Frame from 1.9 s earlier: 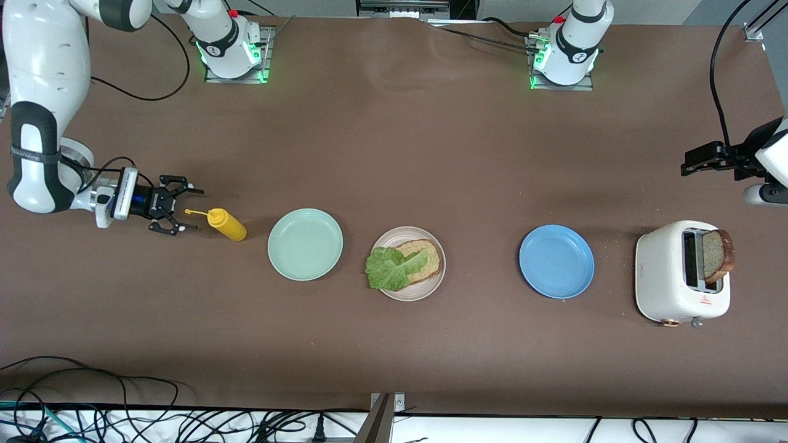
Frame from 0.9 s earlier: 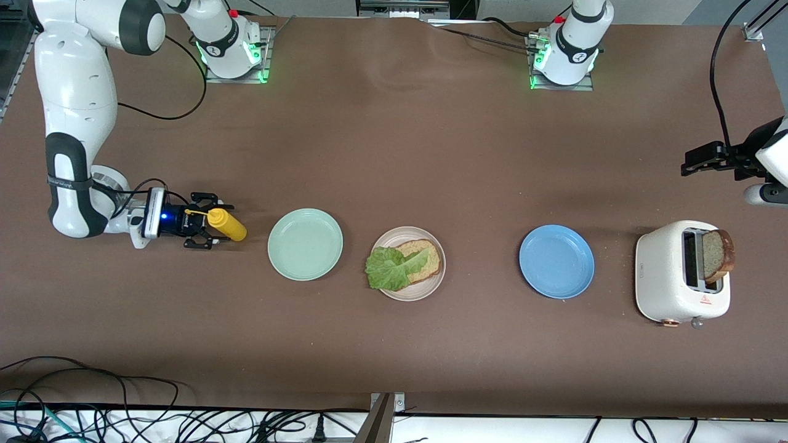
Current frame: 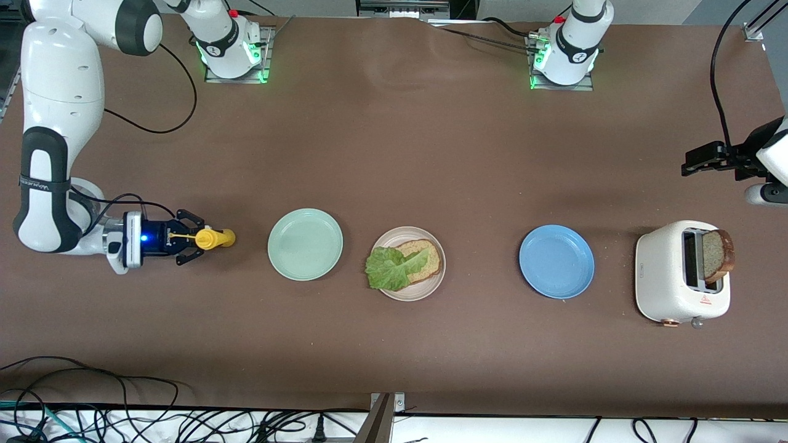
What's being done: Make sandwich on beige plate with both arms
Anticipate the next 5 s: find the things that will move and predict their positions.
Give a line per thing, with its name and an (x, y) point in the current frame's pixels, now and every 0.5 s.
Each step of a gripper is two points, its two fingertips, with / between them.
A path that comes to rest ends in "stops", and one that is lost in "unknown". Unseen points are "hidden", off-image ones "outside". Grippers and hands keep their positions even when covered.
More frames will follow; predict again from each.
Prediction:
yellow mustard bottle: (214, 239) (227, 254) (263, 267) (310, 255) (324, 244) (330, 235) (314, 244) (290, 261) (257, 257) (220, 246) (207, 238)
robot's left gripper: (684, 170)/(734, 175) (685, 170)/(734, 175) (684, 171)/(734, 175) (684, 171)/(734, 175) (684, 171)/(734, 175) (684, 171)/(734, 175) (684, 171)/(733, 175) (684, 171)/(733, 175) (685, 173)/(735, 178) (689, 183)/(738, 186) (696, 208)/(745, 210)
robot's right gripper: (222, 242)/(222, 233) (231, 257)/(231, 255) (266, 265)/(266, 263) (301, 256)/(302, 254) (327, 240)/(328, 238) (334, 237)/(334, 236) (319, 243)/(320, 241) (281, 260)/(282, 258) (263, 253)/(264, 251) (224, 246)/(224, 243) (203, 233)/(203, 231)

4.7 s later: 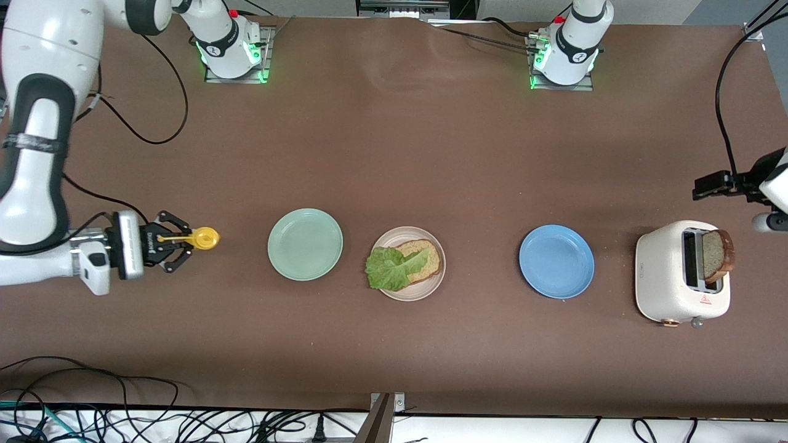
yellow mustard bottle: (202, 239) (213, 238) (224, 236) (235, 235) stops
toasted bread slice: (715, 256) (715, 256) (715, 256) (715, 256) (715, 256) (715, 256) (717, 256) (722, 256) (720, 255) (687, 252) (601, 250)
robot's left gripper: (696, 195)/(746, 197) (702, 218)/(752, 223) (714, 237)/(762, 244) (719, 251)/(766, 257) (709, 253)/(754, 259) (705, 255)/(744, 260) (716, 257)/(723, 259) (732, 256)/(737, 256) (743, 250)/(748, 251) (700, 248)/(705, 249) (612, 249)/(614, 250)
robot's right gripper: (210, 238)/(210, 235) (212, 233)/(212, 231) (233, 240)/(233, 238) (242, 235)/(242, 233) (243, 236)/(243, 229) (227, 253)/(228, 221) (185, 254)/(188, 221) (164, 259)/(165, 224) (156, 264)/(159, 228) (161, 265)/(167, 231) (174, 267)/(185, 234)

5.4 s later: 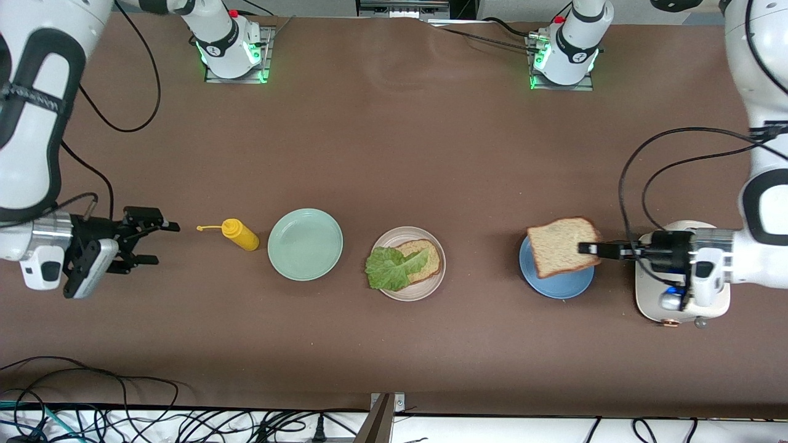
toasted bread slice: (564, 246) (481, 255) (419, 259) (405, 266) (405, 267) (410, 273) stops
robot's left gripper: (576, 246)/(577, 246) (494, 256)/(495, 255) (432, 258)/(433, 257) (412, 266)/(413, 265) (414, 267)/(418, 265) (430, 278)/(442, 271) (454, 287)/(468, 278) (489, 276)/(513, 266) (561, 251)/(595, 245) (593, 219)/(632, 221) (615, 197)/(658, 199)
robot's right gripper: (156, 257)/(177, 227) (117, 221)/(149, 199) (83, 159)/(128, 153) (65, 149)/(111, 146) (67, 149)/(116, 146) (75, 158)/(120, 155) (72, 158)/(118, 155) (69, 161)/(115, 159) (60, 163)/(106, 160) stops

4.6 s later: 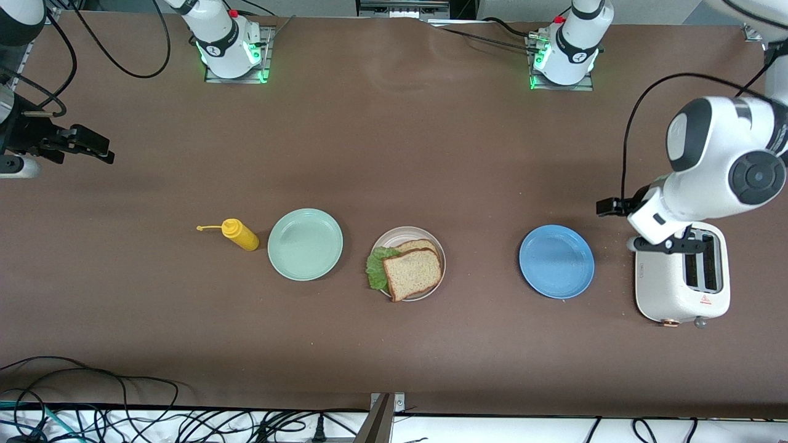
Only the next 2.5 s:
robot's left gripper: (602, 211)/(641, 213) (622, 195)/(664, 196) (651, 192)/(696, 192) (692, 153)/(745, 151) (687, 136)/(739, 137) (679, 144)/(730, 145)

